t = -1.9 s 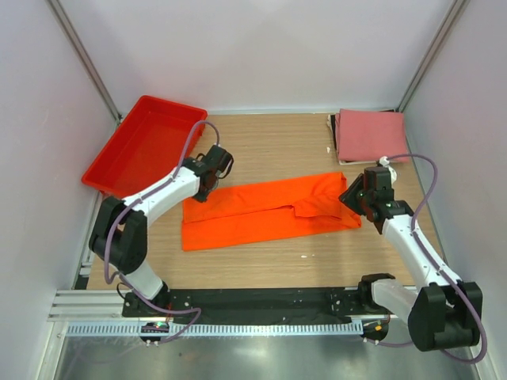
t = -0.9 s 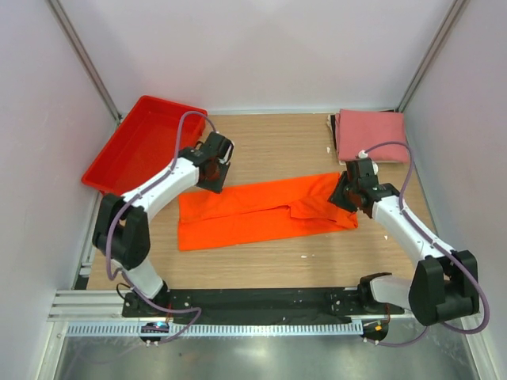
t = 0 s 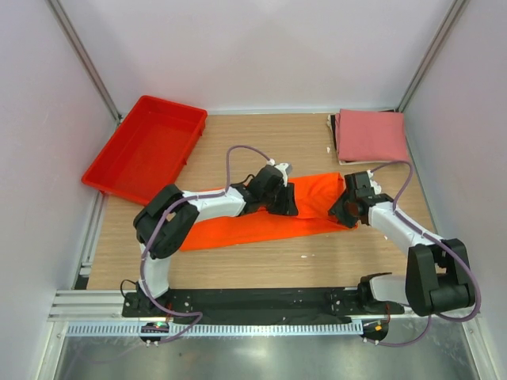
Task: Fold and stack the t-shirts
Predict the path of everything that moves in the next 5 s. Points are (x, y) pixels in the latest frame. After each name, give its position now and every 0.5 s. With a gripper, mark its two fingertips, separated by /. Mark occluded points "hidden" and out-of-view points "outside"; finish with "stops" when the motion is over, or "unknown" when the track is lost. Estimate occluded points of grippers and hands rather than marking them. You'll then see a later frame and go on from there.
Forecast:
orange t-shirt: (267, 211) (268, 211) (269, 211) (269, 212) (269, 212) (269, 212) (277, 212) (281, 212) (282, 213) (283, 215) (281, 217)
robot's left gripper: (290, 212)/(298, 213) (296, 212)/(297, 212) (302, 207)/(302, 207) (289, 219)/(295, 219) (265, 208)/(273, 210) (198, 184)/(208, 185) (185, 209)/(195, 209) (197, 216)/(204, 215) (198, 215)/(198, 215) (195, 216)/(196, 216) (189, 210)/(194, 210)
robot's right gripper: (330, 214)/(338, 221) (333, 215)/(335, 217) (333, 213)/(338, 217) (336, 219)/(341, 223) (339, 209)/(344, 214) (333, 204)/(337, 208) (345, 207)/(348, 210) (349, 212)/(351, 215) (349, 212)/(352, 215) (352, 213)/(355, 216) (352, 207)/(358, 212)

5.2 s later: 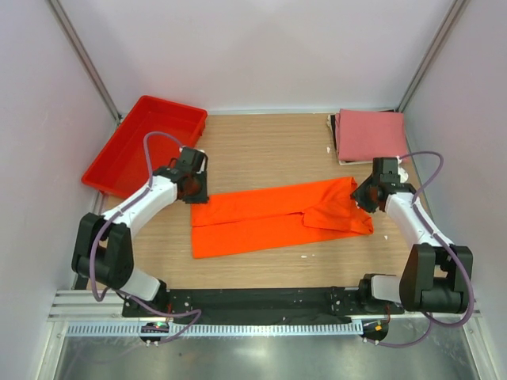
orange t-shirt: (280, 218) (280, 218) (277, 219) (272, 221) (272, 221) (262, 211) (250, 192) (250, 192) (250, 192) (251, 192) (256, 196)
robot's left gripper: (201, 202)/(206, 202) (210, 212)/(214, 212) (203, 215)/(208, 214) (188, 202)/(196, 200) (184, 186)/(195, 184) (178, 174)/(191, 172) (203, 194)/(214, 194) (186, 170)/(198, 167) (175, 174)/(186, 168) (184, 180)/(194, 175) (194, 186)/(204, 183)
robot's right gripper: (352, 198)/(359, 204) (338, 204)/(344, 209) (342, 207)/(349, 212) (323, 195)/(332, 206) (321, 200)/(328, 213) (301, 172)/(311, 180) (276, 146)/(288, 150) (279, 154)/(290, 159) (250, 236)/(261, 240) (239, 252)/(250, 256) (259, 258)/(259, 258)

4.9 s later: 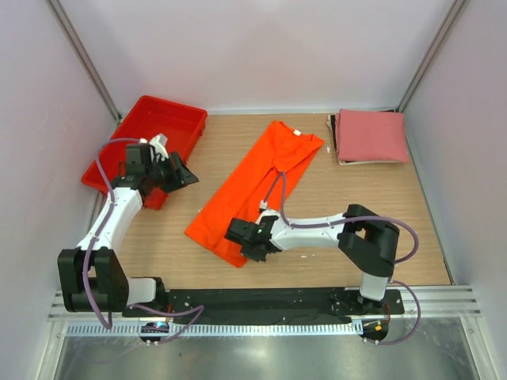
orange t-shirt: (253, 194) (275, 209) (276, 210) (276, 210) (276, 211) (276, 211) (276, 211) (276, 211) (278, 206) (280, 195) (279, 183)
robot's left gripper: (189, 184)/(198, 180) (222, 229)/(233, 229) (236, 259)/(241, 260) (237, 263)/(239, 264) (237, 276)/(239, 276) (235, 268)/(242, 269) (232, 277)/(240, 278) (237, 279)/(237, 279) (243, 272)/(243, 272) (253, 235)/(253, 235) (255, 194)/(255, 194)
robot's right gripper: (250, 255)/(250, 255) (306, 268)/(312, 270) (306, 279)/(309, 280) (301, 278)/(304, 278) (303, 283)/(306, 283) (303, 279)/(309, 281) (304, 284)/(311, 286) (307, 284)/(307, 284) (310, 275)/(310, 275) (312, 241)/(312, 241) (313, 207)/(313, 207)

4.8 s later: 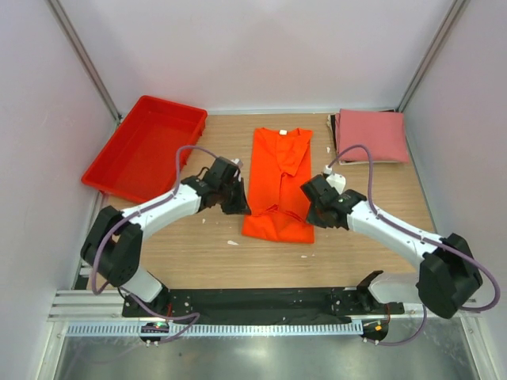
orange t-shirt: (280, 186) (279, 179) (279, 172) (279, 170) (279, 170) (279, 170) (278, 179) (280, 193) (281, 199) stops
robot's left gripper: (250, 212)/(250, 212) (251, 183)/(251, 183) (254, 172)/(254, 172) (246, 164)/(253, 163) (236, 195)/(243, 195) (240, 205)/(246, 204) (245, 214)/(245, 214) (236, 244)/(243, 244) (236, 207)/(244, 207) (247, 205)/(253, 206) (250, 205)/(253, 206)
robot's right gripper: (313, 221)/(313, 221) (312, 190)/(313, 190) (311, 178)/(312, 178) (311, 166)/(317, 168) (308, 196)/(316, 198) (306, 214)/(314, 215) (312, 219)/(312, 219) (318, 245)/(321, 246) (306, 198)/(318, 200) (307, 197)/(318, 198) (304, 201)/(313, 202)

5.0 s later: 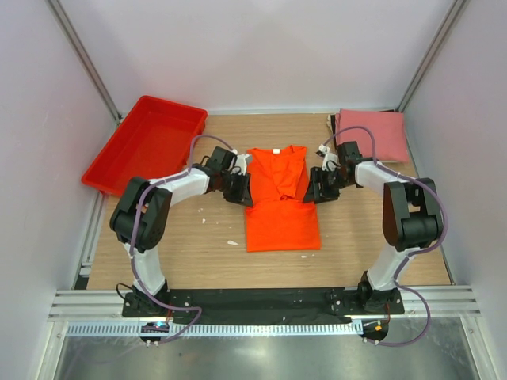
robot's left gripper: (250, 205)/(253, 206) (252, 203)/(252, 203) (252, 192)/(252, 192) (251, 188)/(251, 188) (256, 184)/(256, 184) (252, 183)/(252, 183) (249, 185)/(251, 185) (247, 178)/(251, 178) (251, 217)/(254, 217) (243, 215)/(248, 216) (235, 233)/(244, 233)
robot's right gripper: (304, 201)/(313, 202) (306, 203)/(306, 203) (309, 190)/(309, 190) (310, 183)/(310, 183) (310, 187)/(310, 187) (311, 184)/(311, 184) (309, 185)/(312, 185) (313, 184)/(319, 185) (311, 228)/(314, 229) (316, 235)/(320, 236) (307, 235)/(317, 241)

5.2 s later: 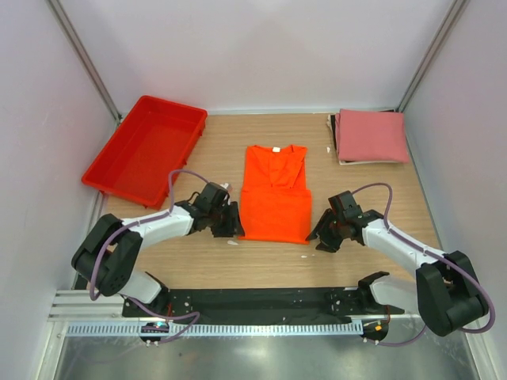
orange t-shirt: (275, 195) (275, 195) (275, 195) (276, 196) (276, 199) (276, 203) (276, 196) (274, 183) (276, 167) (273, 155) (273, 146)
robot's left gripper: (234, 235)/(244, 234) (238, 235)/(242, 234) (232, 235)/(238, 234) (238, 238)/(244, 236) (240, 241)/(240, 241) (246, 245)/(246, 245) (246, 225)/(246, 225) (244, 180)/(244, 180) (246, 148)/(246, 148) (252, 127)/(252, 127) (256, 116)/(260, 113)
robot's right gripper: (307, 239)/(316, 247) (306, 239)/(313, 246) (309, 242)/(309, 242) (310, 243)/(310, 244) (314, 245)/(314, 245) (320, 243)/(320, 243) (321, 221)/(321, 221) (314, 175)/(314, 175) (314, 144)/(314, 144) (304, 129)/(304, 129) (311, 128)/(313, 130)

